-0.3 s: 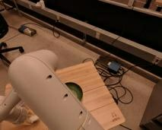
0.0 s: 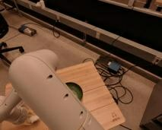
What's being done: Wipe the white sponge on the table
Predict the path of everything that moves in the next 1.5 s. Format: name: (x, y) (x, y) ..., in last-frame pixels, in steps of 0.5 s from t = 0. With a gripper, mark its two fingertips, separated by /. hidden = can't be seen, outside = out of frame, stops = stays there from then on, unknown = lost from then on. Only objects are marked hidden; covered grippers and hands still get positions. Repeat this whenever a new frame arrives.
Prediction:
white sponge: (33, 119) (35, 119) (36, 119) (36, 119)
robot's right gripper: (30, 125)/(32, 118) (31, 125)/(33, 118) (32, 125)/(34, 118) (33, 125)/(35, 117)

